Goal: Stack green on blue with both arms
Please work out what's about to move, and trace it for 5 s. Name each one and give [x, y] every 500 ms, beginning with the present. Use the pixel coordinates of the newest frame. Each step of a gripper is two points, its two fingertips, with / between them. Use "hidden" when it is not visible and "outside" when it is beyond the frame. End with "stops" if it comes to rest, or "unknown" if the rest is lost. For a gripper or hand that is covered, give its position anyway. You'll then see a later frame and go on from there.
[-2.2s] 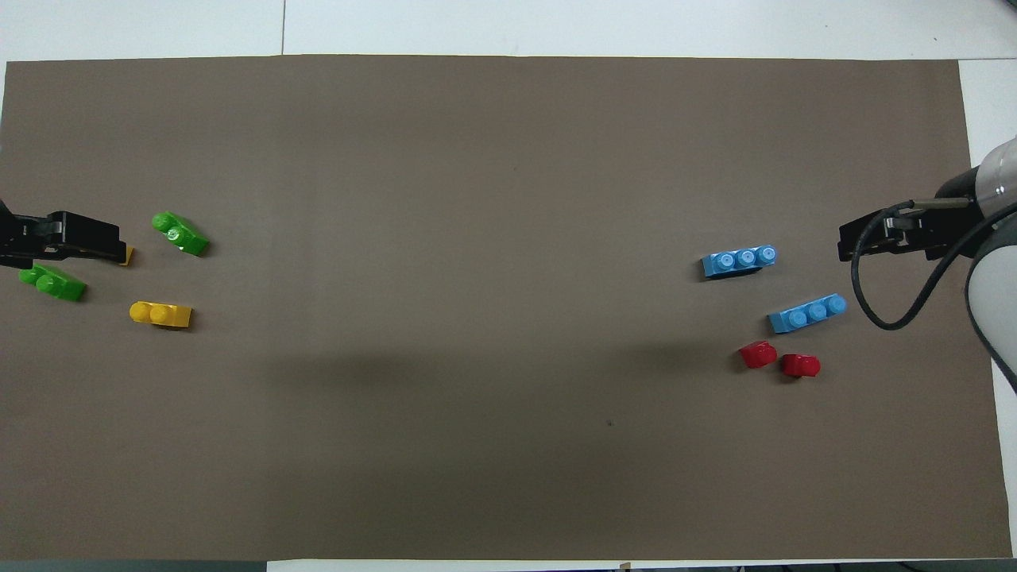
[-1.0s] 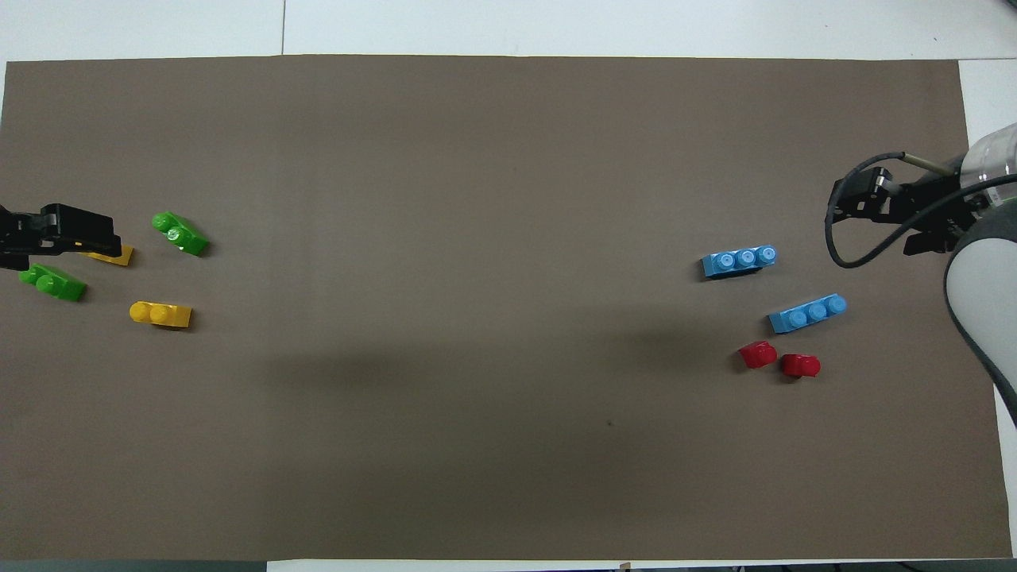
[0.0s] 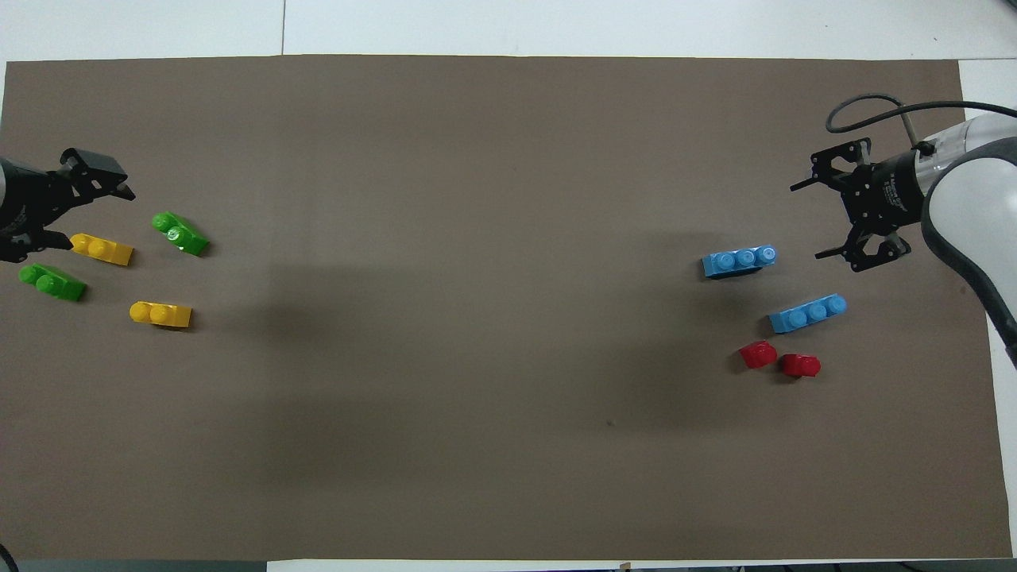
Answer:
green toy brick: [181, 234] [181, 234] [181, 234] [181, 234] [181, 234] [181, 235] [181, 236] [186, 227] [227, 212] [339, 228] [426, 276]
long blue toy brick: [739, 261] [739, 261] [739, 261] [739, 261] [739, 261] [679, 250] [581, 241] [501, 268] [468, 289] [472, 295] [472, 297]
robot's left gripper: [122, 191]/[64, 237] [137, 177]/[95, 227] [161, 178]/[123, 225] [163, 185]/[128, 230] [177, 197]/[142, 241] [181, 204]/[148, 246] [181, 219]/[169, 235] [175, 203]/[164, 221] [217, 195]/[210, 219] [333, 218]/[333, 242] [416, 266]/[418, 289]
robot's right gripper: [816, 253]/[793, 191] [786, 274]/[767, 219] [775, 280]/[757, 227] [768, 288]/[752, 235] [752, 274]/[746, 249] [734, 246]/[729, 225] [581, 252]/[577, 229] [503, 286]/[501, 264] [482, 302]/[482, 280] stops

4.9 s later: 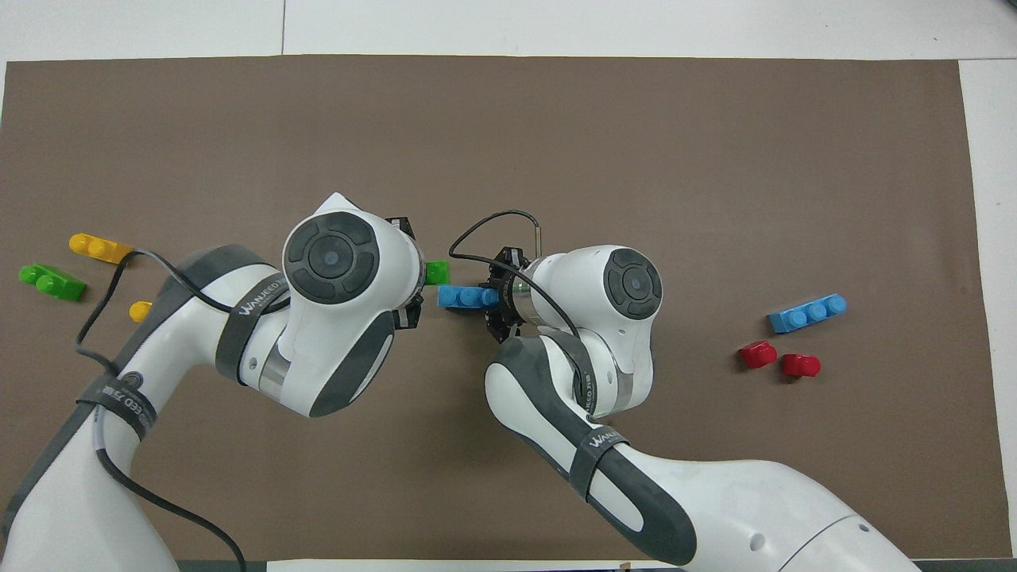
green toy brick: [423, 273] [456, 299] [461, 297] [462, 295] stops
robot's left gripper: [412, 263]/[414, 285] [439, 288]/[442, 309] [446, 287]/[448, 308] [448, 283]/[450, 304] [446, 279]/[447, 303] [432, 253]/[432, 310] [386, 234]/[386, 295] [315, 204]/[308, 267] [252, 182]/[221, 241] [203, 188]/[140, 225] [165, 211]/[85, 223]
robot's right gripper: [483, 308]/[484, 288] [486, 311]/[486, 291] [486, 312]/[487, 292] [488, 309]/[489, 289] [492, 318]/[495, 274] [520, 307]/[526, 253] [641, 279]/[623, 224] [802, 257]/[742, 225] [905, 248]/[824, 250] [914, 255]/[832, 257] [914, 256]/[833, 258]

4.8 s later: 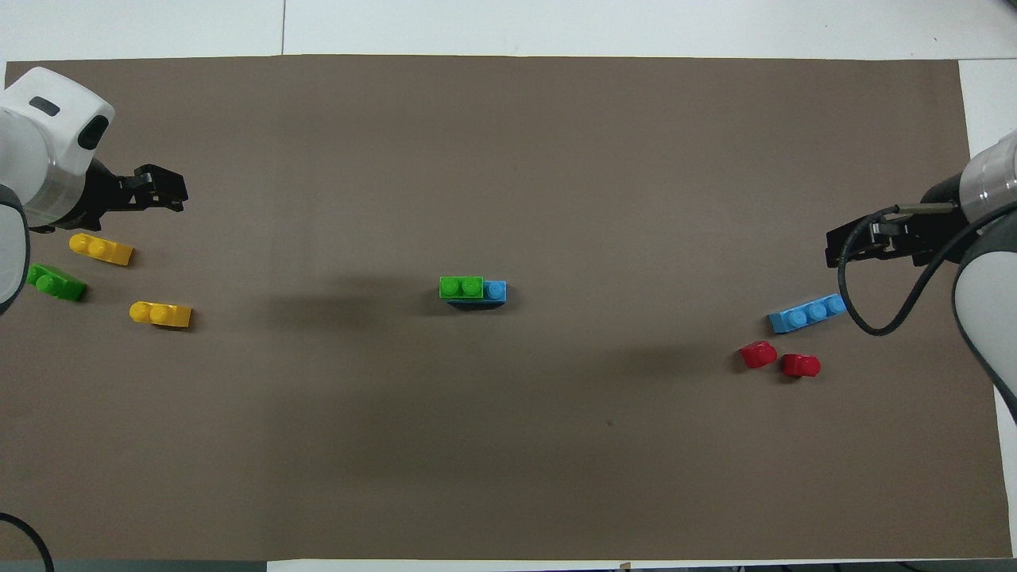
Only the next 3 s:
robot's left gripper: [172, 201]/[96, 220] [150, 239]/[65, 246] [150, 247]/[65, 255] [139, 248]/[57, 253] stops

